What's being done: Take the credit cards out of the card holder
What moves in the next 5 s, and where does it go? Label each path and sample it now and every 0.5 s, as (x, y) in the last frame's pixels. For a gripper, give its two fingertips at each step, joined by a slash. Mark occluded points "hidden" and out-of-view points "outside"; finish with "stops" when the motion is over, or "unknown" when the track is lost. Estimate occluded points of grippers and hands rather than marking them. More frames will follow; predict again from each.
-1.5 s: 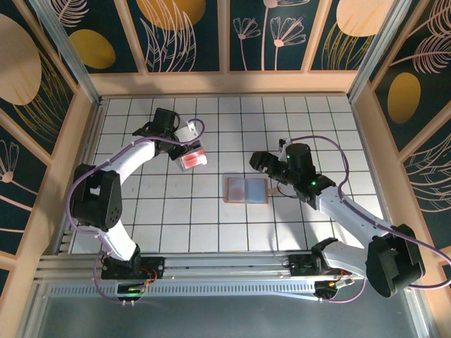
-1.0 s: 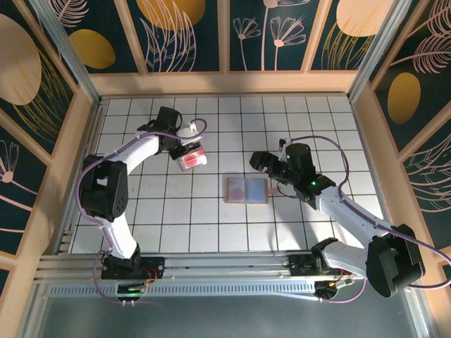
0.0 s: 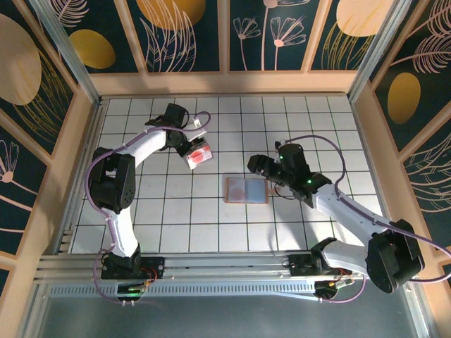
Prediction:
robot's left gripper: (191, 144)/(193, 147) (181, 129)/(185, 134) (158, 116)/(181, 128) (139, 134)/(166, 131) (139, 138)/(164, 131) (143, 139)/(168, 132) (146, 139)/(170, 133) (145, 140)/(169, 133) (148, 140)/(172, 134) (184, 159)/(209, 161) (209, 174)/(232, 183)
robot's right gripper: (251, 161)/(265, 165) (243, 170)/(255, 171) (242, 182)/(251, 182) (228, 187)/(241, 186) (231, 191)/(243, 190) (233, 191)/(240, 190) (230, 191)/(237, 190) (239, 189)/(247, 188) (250, 186)/(258, 185) (256, 186)/(263, 186) (257, 184)/(264, 184)

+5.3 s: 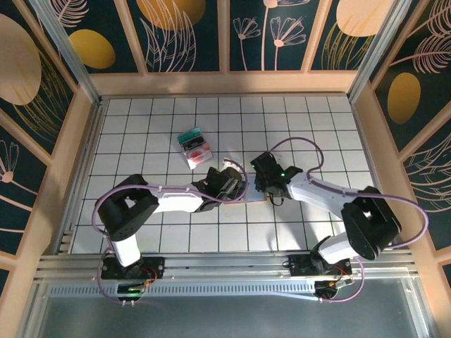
robot's left gripper: (221, 171)/(243, 181) (233, 165)/(255, 174) (226, 156)/(251, 162) (200, 168)/(224, 169) (200, 178)/(224, 179) (200, 182)/(224, 183) (198, 183)/(222, 184) stops
robot's right gripper: (263, 180)/(269, 180) (275, 167)/(282, 169) (276, 166)/(284, 168) (259, 172)/(266, 174) (238, 180)/(244, 180) (237, 185)/(243, 185) (237, 187)/(243, 187) (237, 187)/(242, 187) (235, 187)/(239, 188) (235, 186)/(238, 187) (232, 185)/(236, 186)

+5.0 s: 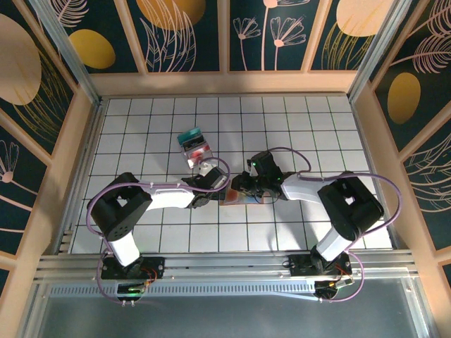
red and white credit card: (232, 192) (232, 192) (235, 190) (241, 187) (249, 183) (246, 176) (244, 168) (242, 161) (240, 158) (238, 155) hidden
robot's left gripper: (198, 184)/(221, 186) (198, 184)/(221, 185) (198, 183)/(221, 185) (198, 183)/(222, 185) (198, 182)/(222, 184) (201, 169)/(225, 169) (207, 158)/(226, 157) (226, 159)/(236, 160) (234, 160)/(239, 161) (237, 157)/(237, 157) (212, 144)/(212, 144)
robot's right gripper: (232, 185)/(236, 186) (232, 185)/(235, 187) (237, 181)/(239, 182) (245, 181)/(245, 181) (254, 177)/(254, 177) (257, 169)/(257, 169) (253, 159)/(253, 159) (248, 156)/(248, 156) (245, 155)/(245, 155) (246, 154)/(249, 155) (253, 154)/(262, 155)

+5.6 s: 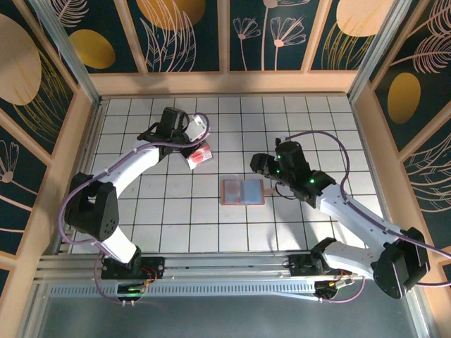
robot's left gripper: (198, 139)/(198, 139) (198, 147)/(198, 147) (198, 150)/(198, 150) (197, 147)/(199, 151) (190, 140)/(197, 150) (183, 131)/(193, 140) (153, 126)/(180, 130) (139, 143)/(166, 136) stops
robot's right gripper: (255, 158)/(267, 161) (255, 159)/(267, 163) (253, 158)/(266, 162) (253, 158)/(266, 162) (249, 164)/(258, 165) (240, 175)/(247, 175) (224, 189)/(235, 187) (223, 193)/(236, 191) (224, 195)/(233, 194) (225, 194)/(229, 194) (226, 193)/(233, 192)

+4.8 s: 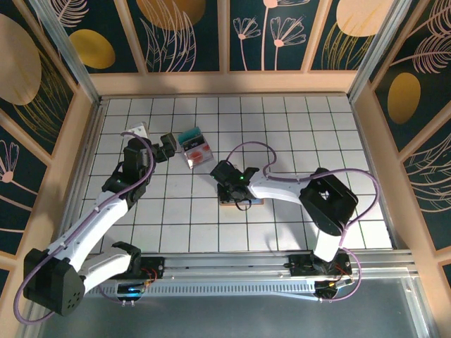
pink card holder: (242, 192) (245, 192) (245, 192) (245, 192) (245, 192) (245, 192) (245, 192) (245, 192) (245, 192) (247, 191) (251, 190)
robot's left gripper: (141, 142)/(166, 134) (140, 142)/(165, 134) (140, 142)/(166, 134) (143, 143)/(168, 135) (146, 145)/(171, 137) (147, 145)/(171, 137) (148, 145)/(173, 138) (148, 145)/(173, 138) (148, 145)/(173, 138) (152, 145)/(176, 138) (152, 143)/(176, 137)
robot's right gripper: (224, 194)/(230, 193) (227, 193)/(236, 192) (227, 192)/(239, 190) (229, 192)/(239, 191) (224, 195)/(237, 193) (232, 195)/(238, 194) (227, 195)/(237, 194) (225, 198)/(238, 195) (228, 196)/(235, 195) (232, 193)/(238, 193) (239, 192)/(249, 191)

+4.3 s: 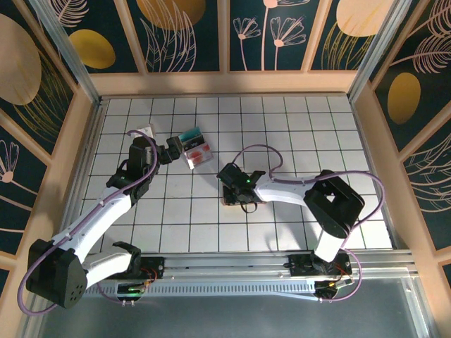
pink card holder: (245, 192) (249, 190) (254, 189) (255, 189) (256, 189) (256, 189) (256, 189) (256, 189) (256, 189) (255, 190) (253, 192)
robot's left gripper: (150, 145)/(174, 138) (152, 144)/(176, 137) (152, 144)/(176, 137) (155, 143)/(179, 137) (179, 157)/(204, 157) (199, 175)/(224, 180) (208, 177)/(231, 181) (207, 182)/(231, 183) (207, 183)/(230, 185) stops
robot's right gripper: (229, 196)/(235, 195) (237, 193)/(244, 192) (243, 190)/(252, 189) (253, 184)/(262, 184) (268, 188)/(274, 188) (268, 186)/(274, 186) (261, 174)/(265, 175) (249, 181)/(253, 182) (248, 185)/(253, 186) (247, 186)/(251, 187) (244, 187)/(247, 188)

